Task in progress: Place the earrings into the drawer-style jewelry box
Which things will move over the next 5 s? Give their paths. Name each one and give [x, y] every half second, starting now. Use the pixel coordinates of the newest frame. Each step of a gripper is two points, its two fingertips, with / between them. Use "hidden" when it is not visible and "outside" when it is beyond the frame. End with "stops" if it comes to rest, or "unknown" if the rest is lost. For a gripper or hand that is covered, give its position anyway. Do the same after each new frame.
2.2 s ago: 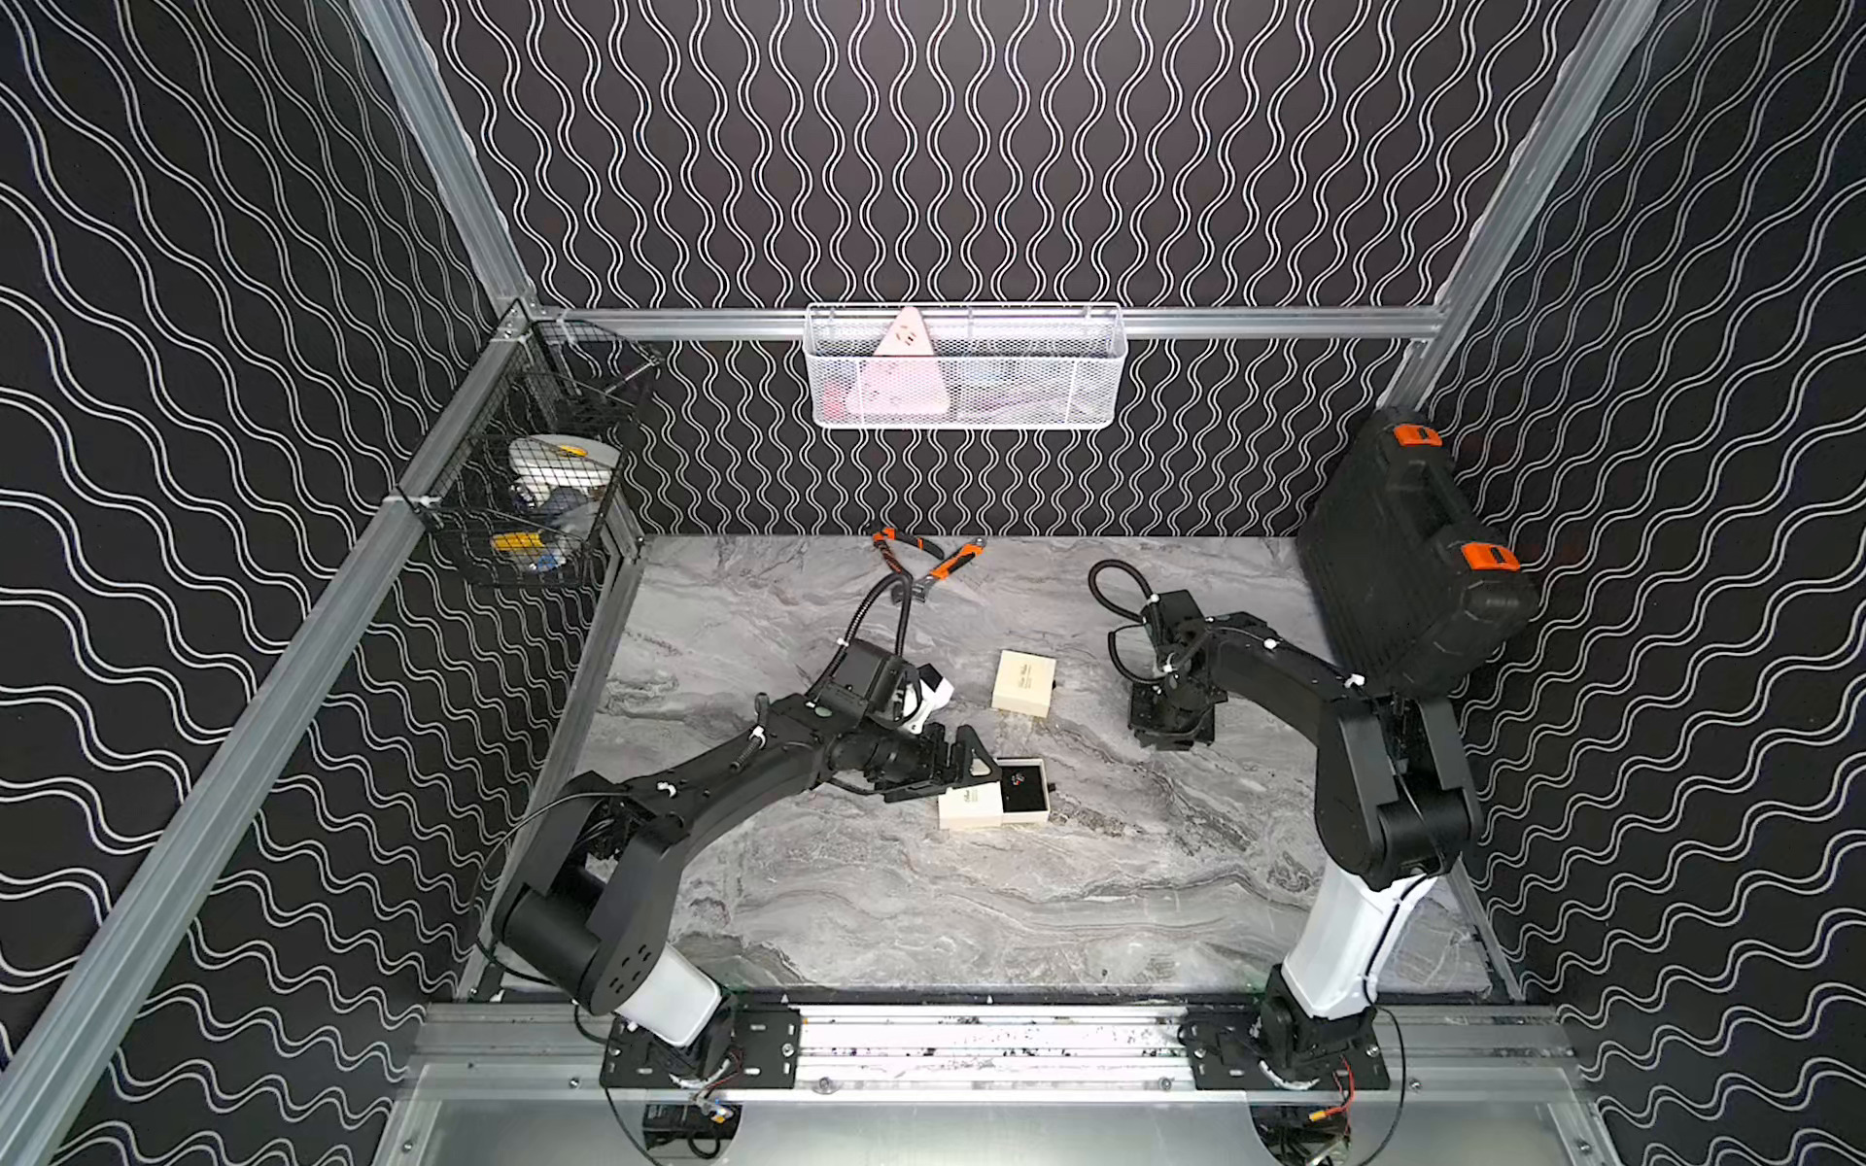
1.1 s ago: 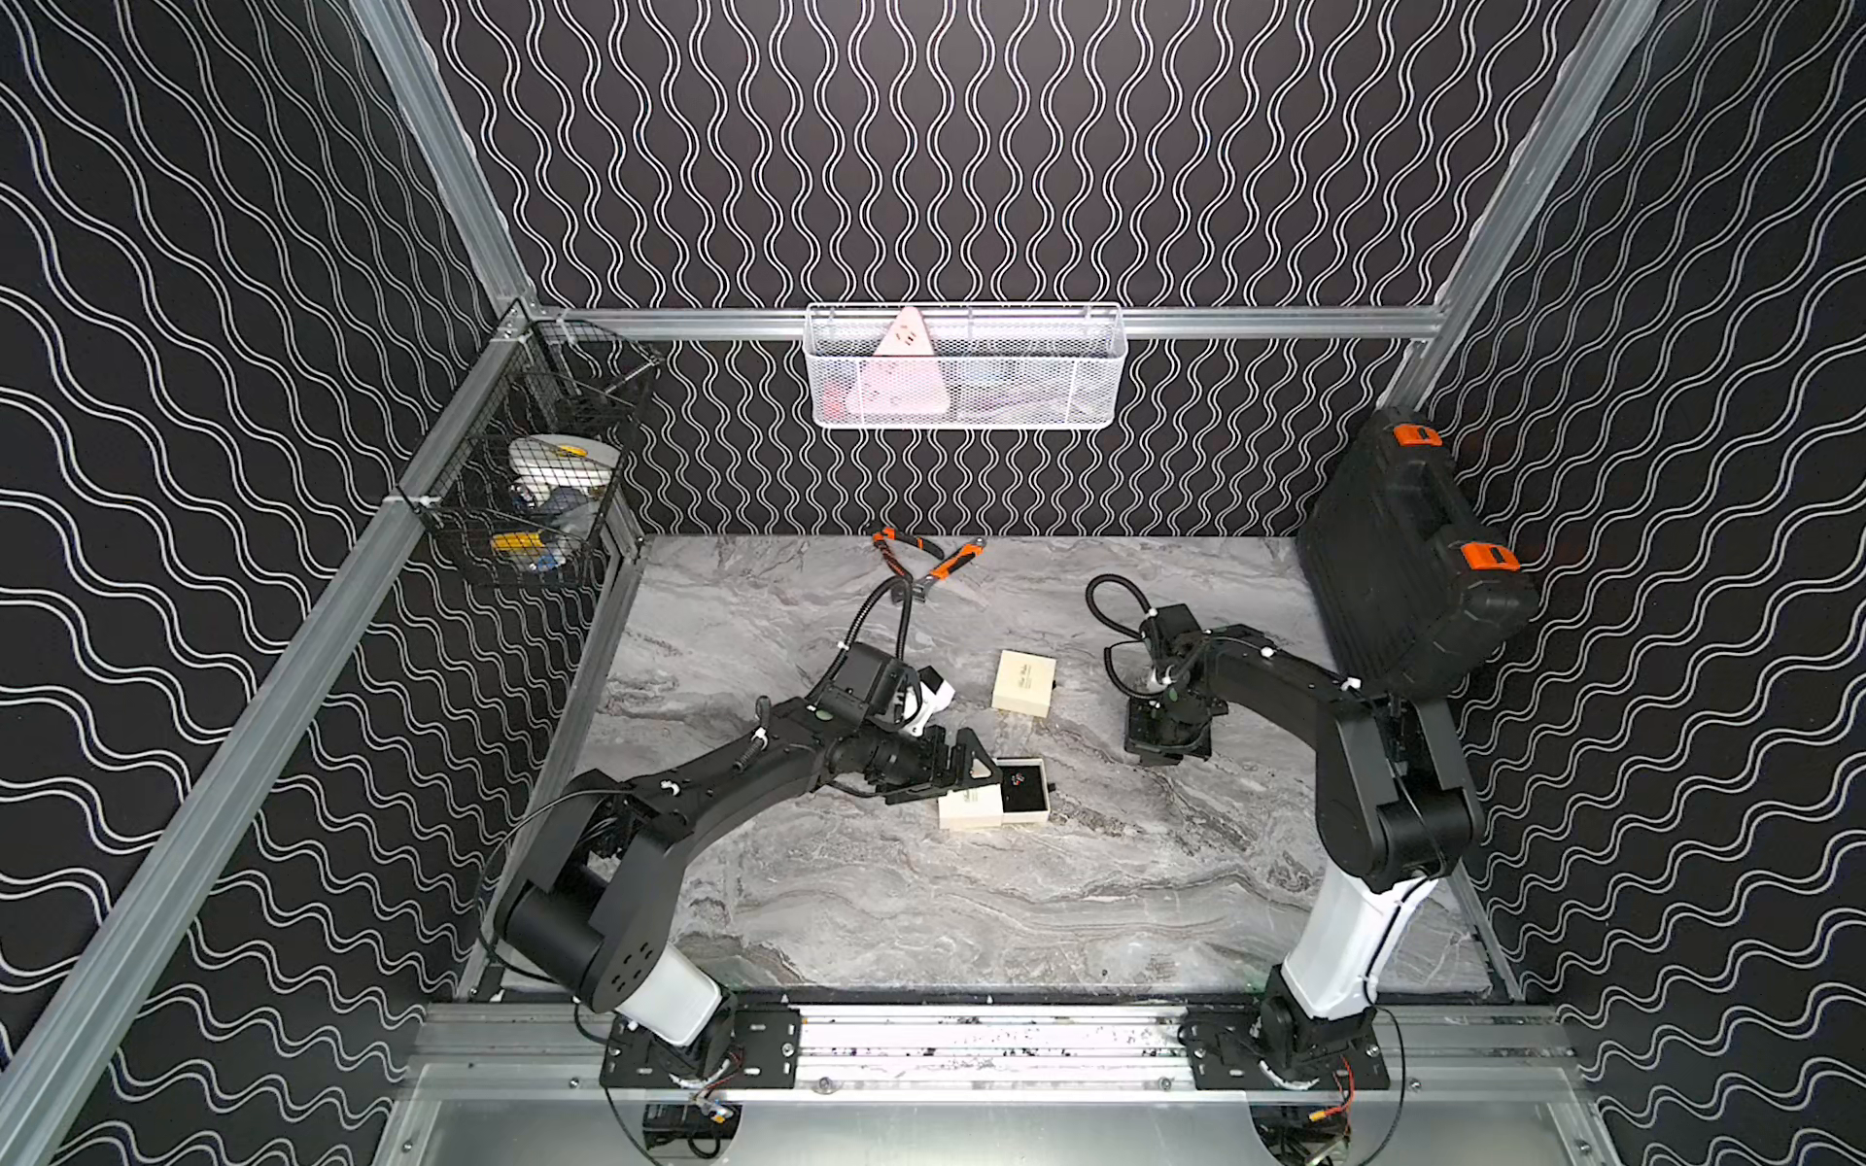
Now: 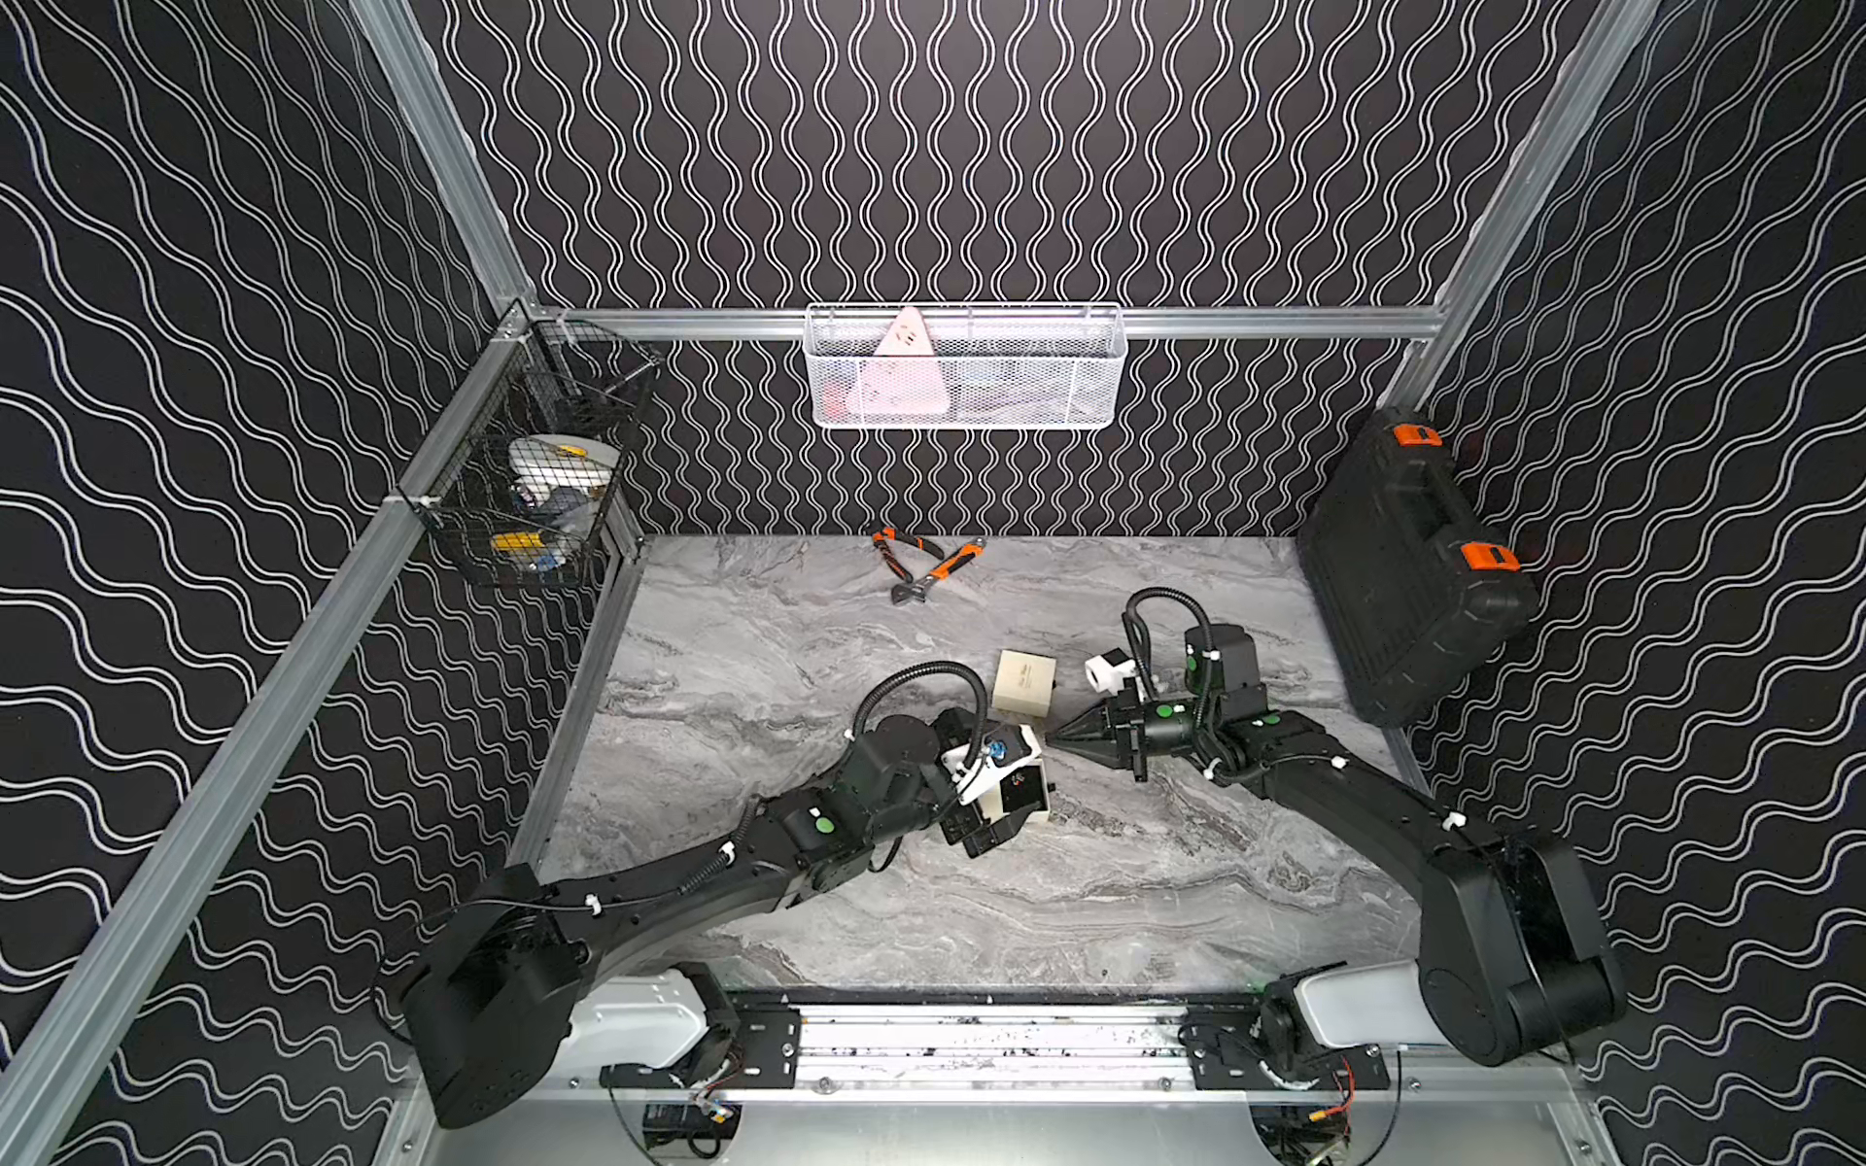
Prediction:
robot's left gripper: [999, 727]/[1036, 806] [1030, 725]/[1048, 774] [1033, 735]/[1045, 771] [1033, 739]/[1038, 754] [1033, 740]/[1037, 753] [1028, 753]/[1033, 765] [1030, 770]/[1032, 772] [1021, 786]/[1023, 788] [997, 762]/[1032, 783] [963, 783]/[1031, 821] [966, 794]/[1033, 832]
robot's right gripper: [1046, 738]/[1046, 739] [1040, 737]/[1040, 738] [1036, 741]/[1036, 742] [1035, 741]/[1035, 742] [1035, 740]/[1035, 742] [1071, 712]/[1080, 742] [1134, 714]/[1163, 767] [1139, 721]/[1171, 773] [1174, 686]/[1223, 721] [1269, 683]/[1297, 701] [1274, 706]/[1292, 715]

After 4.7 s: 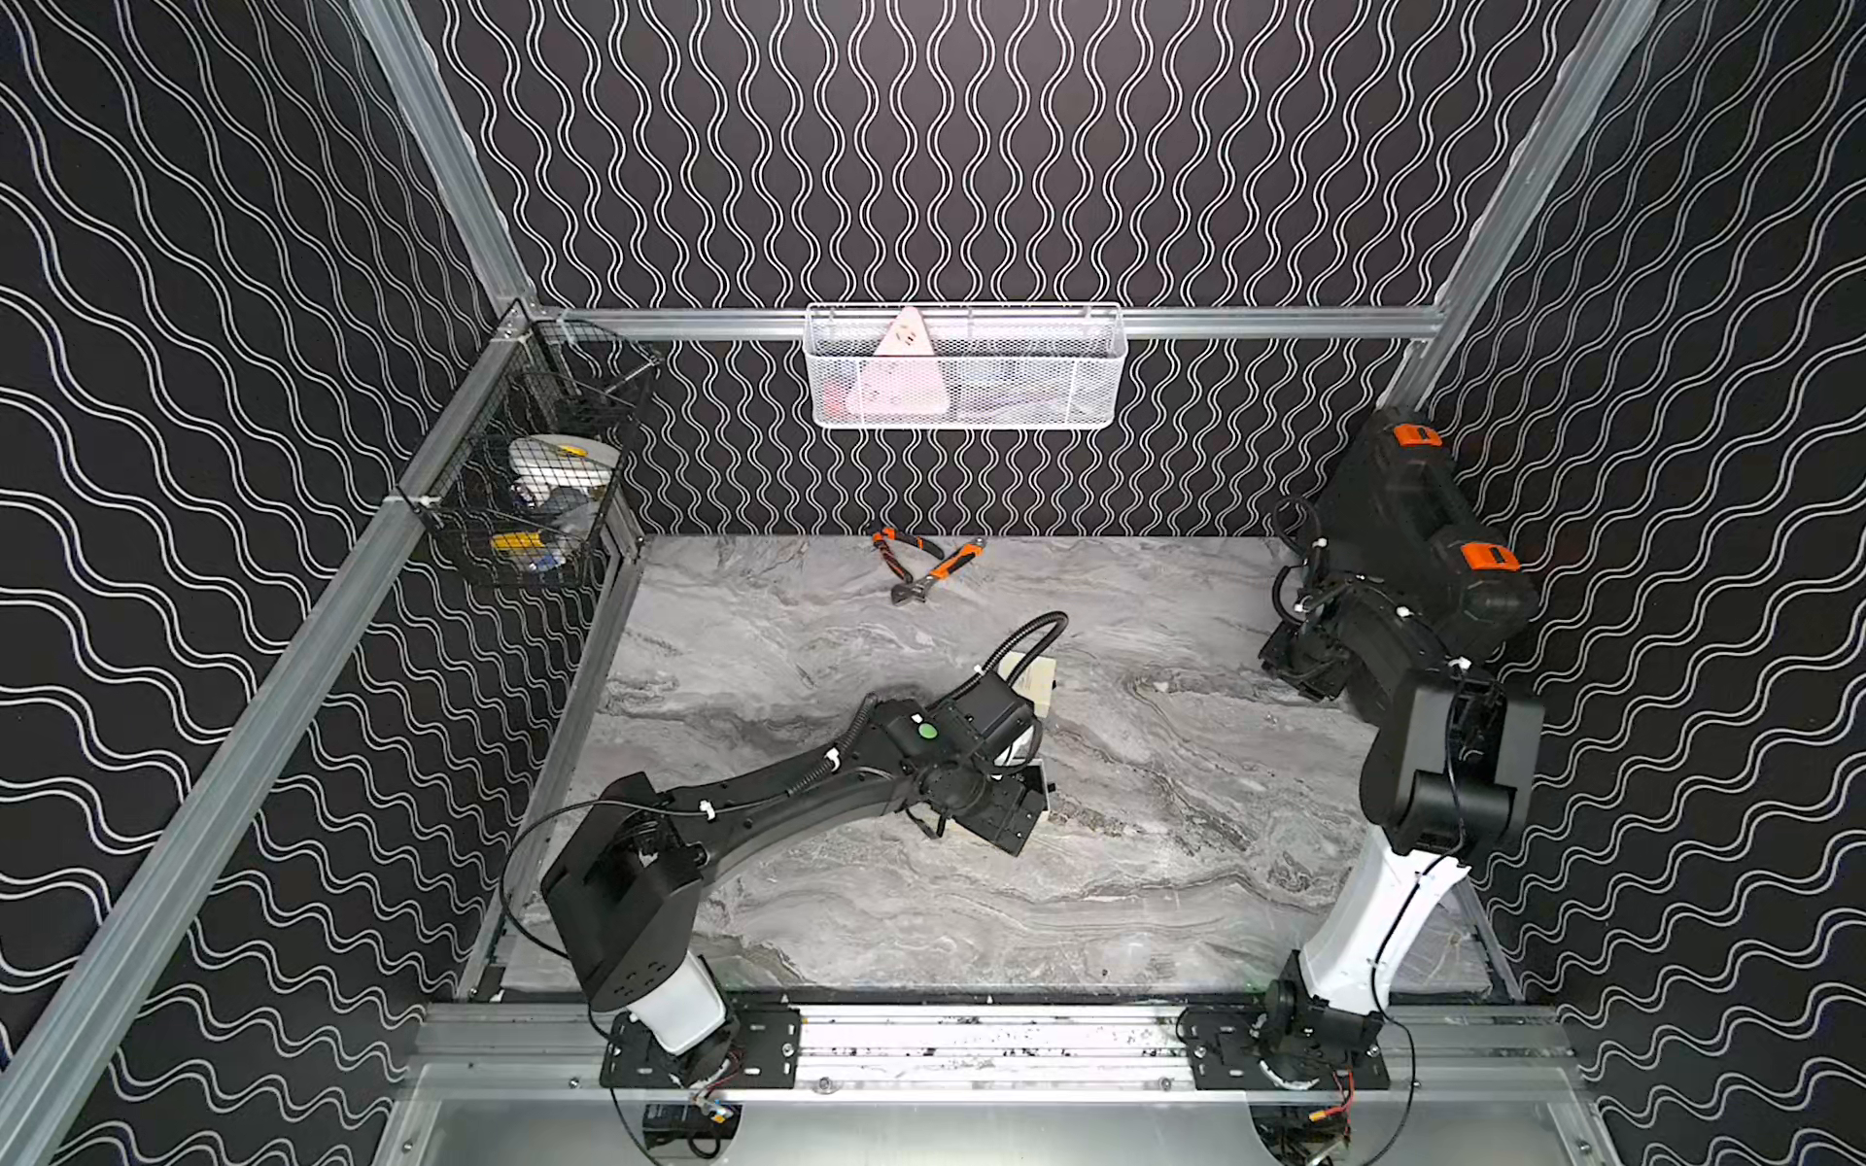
robot's left gripper: [961, 792]/[1028, 830] [968, 796]/[1035, 833] [970, 796]/[1036, 834] [969, 800]/[1035, 839] [969, 778]/[1031, 826] [968, 755]/[1002, 814] [1012, 741]/[1025, 784] [1017, 714]/[1031, 709] [1025, 715]/[1029, 695] [1003, 738]/[1022, 729] [1009, 749]/[1020, 741]
robot's right gripper: [1279, 678]/[1302, 692] [1274, 712]/[1287, 719] [1270, 719]/[1277, 723] [1274, 719]/[1276, 720] [1160, 716]/[1161, 717] [1050, 729]/[1050, 729] [1032, 731]/[1033, 732] stops

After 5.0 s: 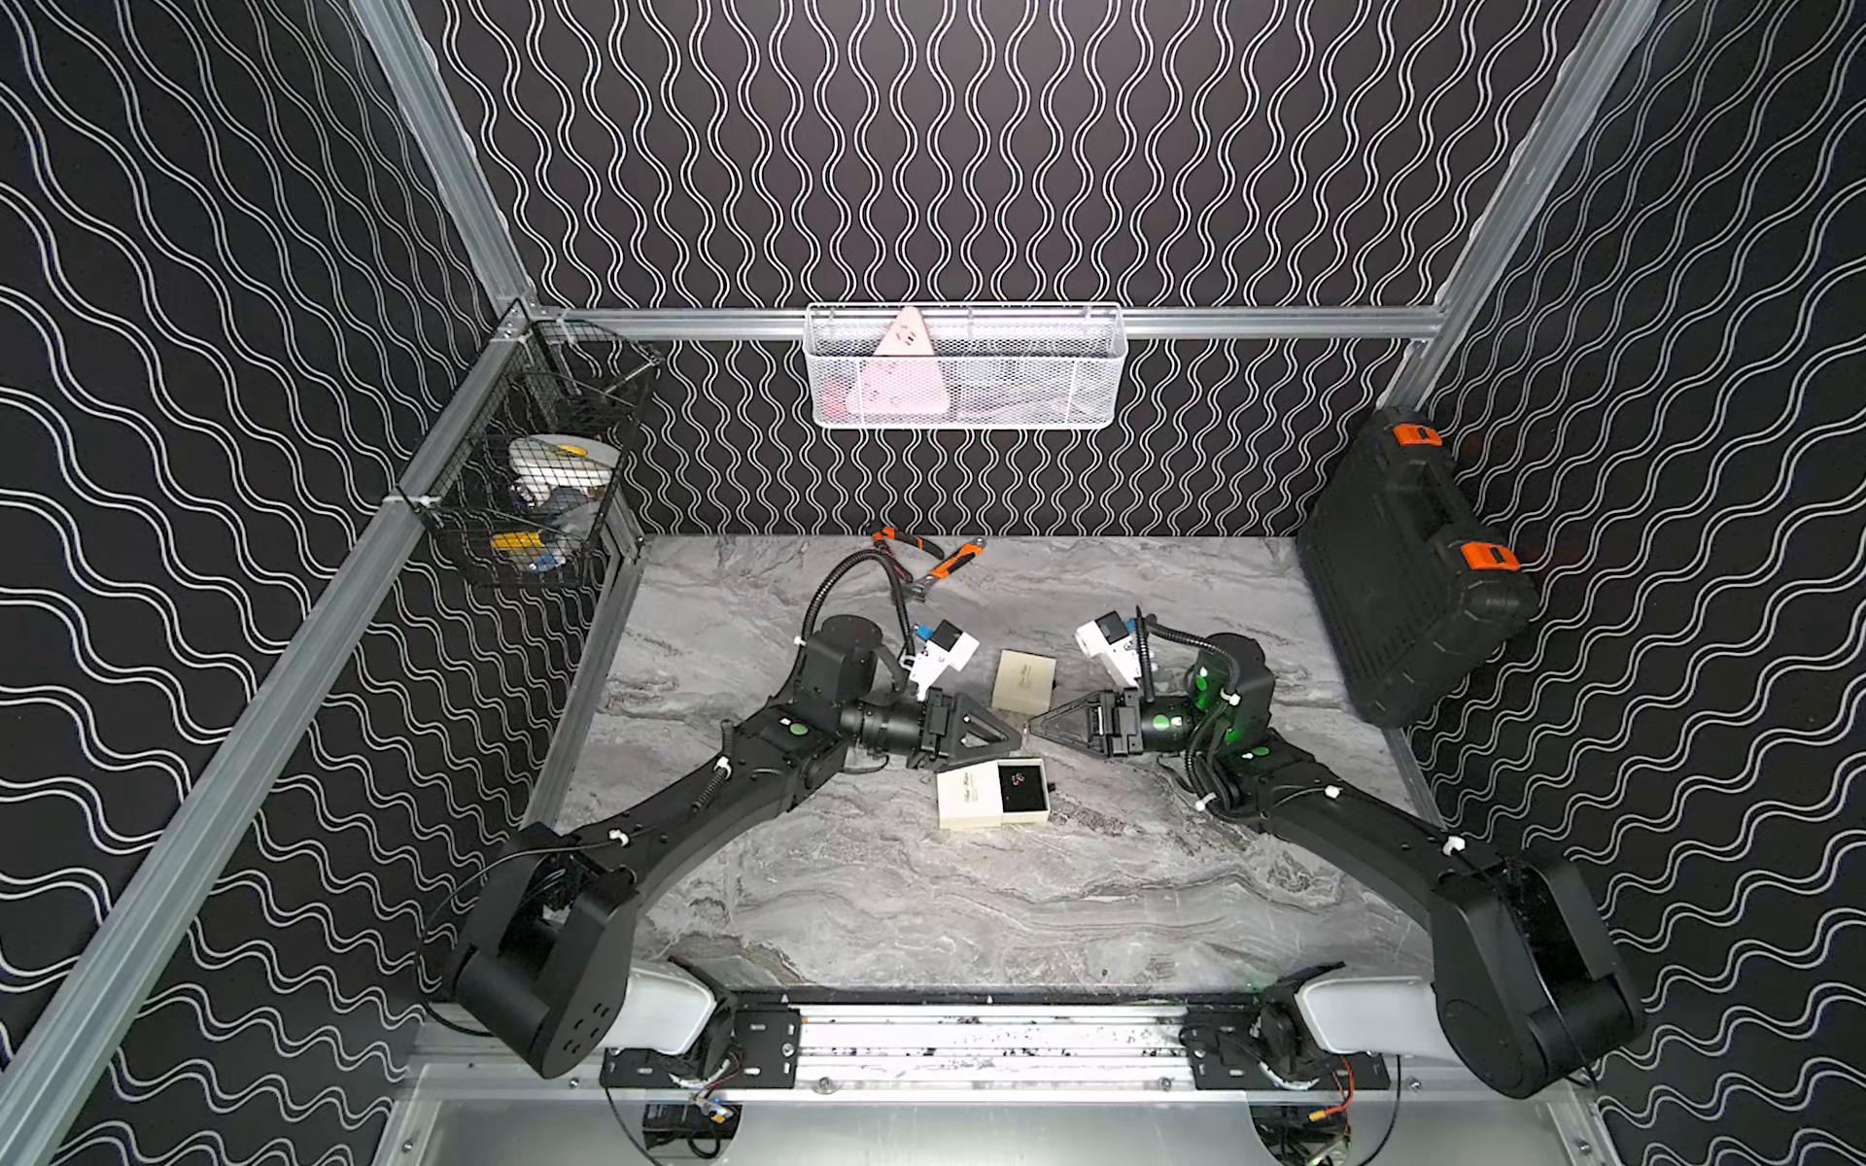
robot's left gripper: [1009, 749]/[1020, 741] [1013, 742]/[1020, 737] [1013, 742]/[1021, 736] [1013, 743]/[1019, 737] [1013, 744]/[1017, 741] [1005, 749]/[1009, 747] [1030, 801]/[1039, 803] [1028, 815]/[1038, 820] [1023, 805]/[1032, 811] stops
robot's right gripper: [1031, 726]/[1031, 726] [1021, 733]/[1020, 734] [1018, 735]/[1018, 735] [1015, 738]/[1015, 738] [1014, 739]/[1014, 739] [1033, 738]/[1031, 742] [1083, 709]/[1112, 730] [1116, 724]/[1168, 754] [1160, 721]/[1214, 764] stops

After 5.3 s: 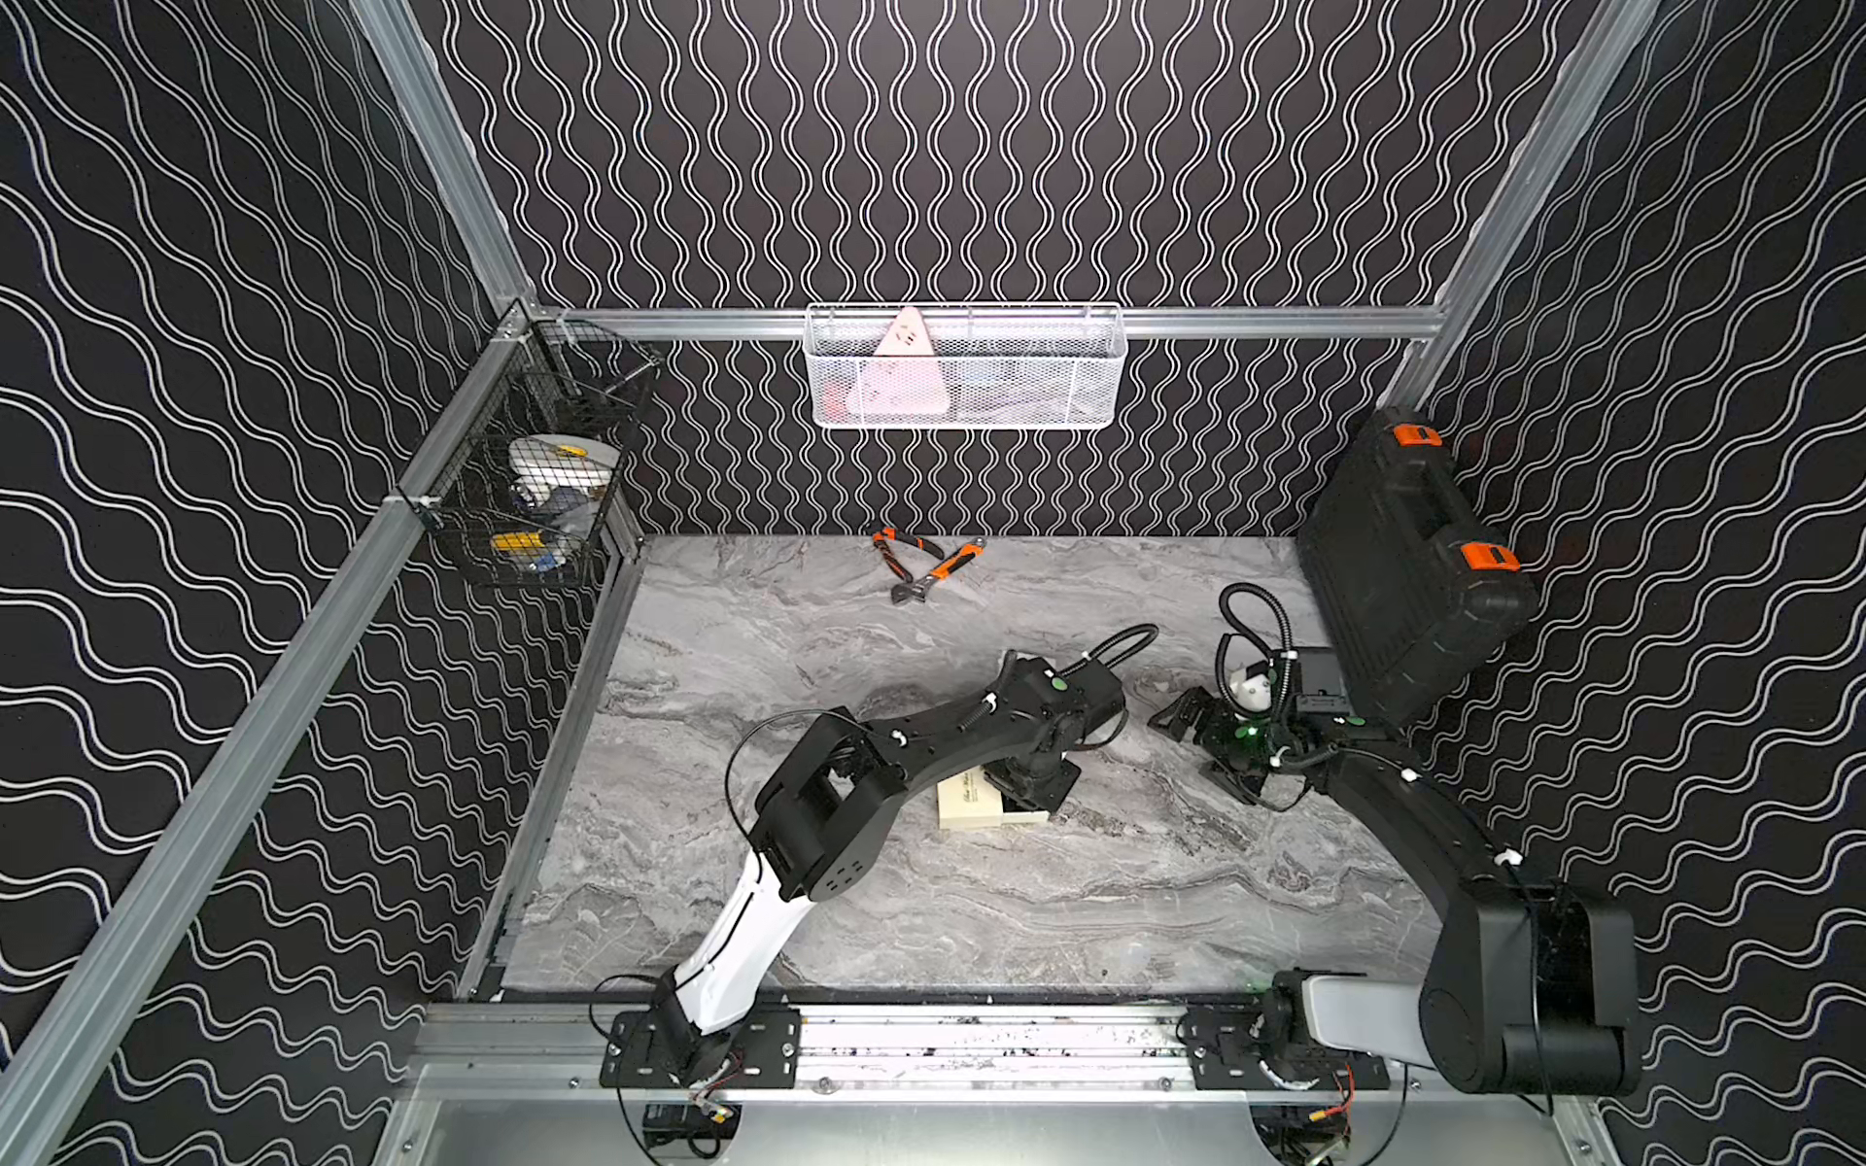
robot's left gripper: [1018, 794]/[1027, 800] [1017, 800]/[1025, 806] [1016, 800]/[1024, 807] [1016, 800]/[1028, 808] [1015, 791]/[1042, 810] [931, 743]/[999, 758] [911, 777]/[969, 763] [938, 786]/[989, 766] [953, 798]/[1004, 777] [967, 801]/[1018, 782] [976, 805]/[1028, 787]
robot's right gripper: [1152, 723]/[1200, 768] [1149, 722]/[1195, 768] [1151, 720]/[1194, 768] [1153, 715]/[1193, 763] [1152, 714]/[1190, 762] [1110, 731]/[1143, 768] [1038, 766]/[1068, 786] [1032, 773]/[1050, 785] [1025, 774]/[1041, 785] stops

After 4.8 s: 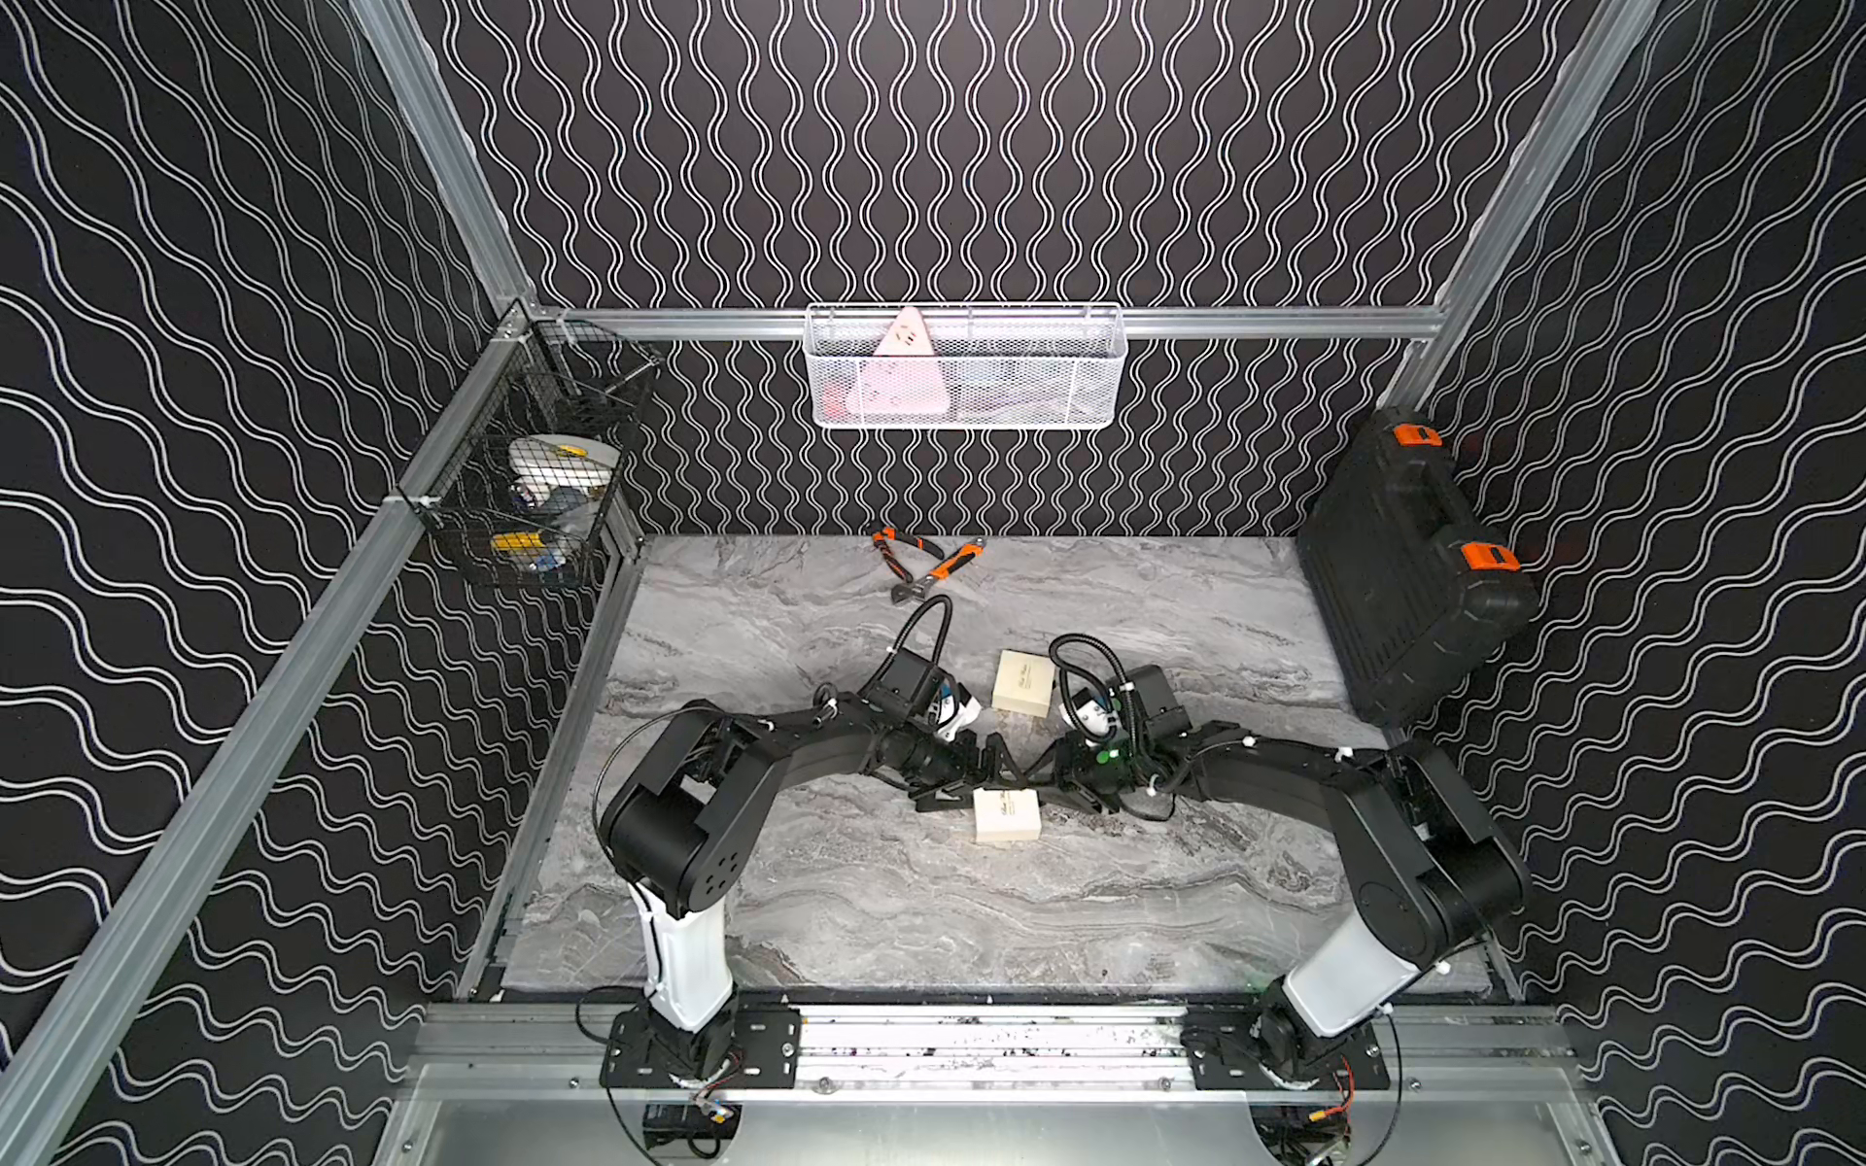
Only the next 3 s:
robot's left gripper: [973, 803]/[1025, 785] [979, 805]/[1031, 788] [933, 760]/[990, 749] [796, 700]/[866, 721] [772, 717]/[837, 740] [752, 706]/[820, 717] [750, 695]/[817, 702]
robot's right gripper: [1019, 782]/[1035, 794] [1024, 785]/[1043, 798] [1042, 734]/[1082, 757] [1127, 659]/[1196, 665] [1196, 705]/[1266, 719] stops

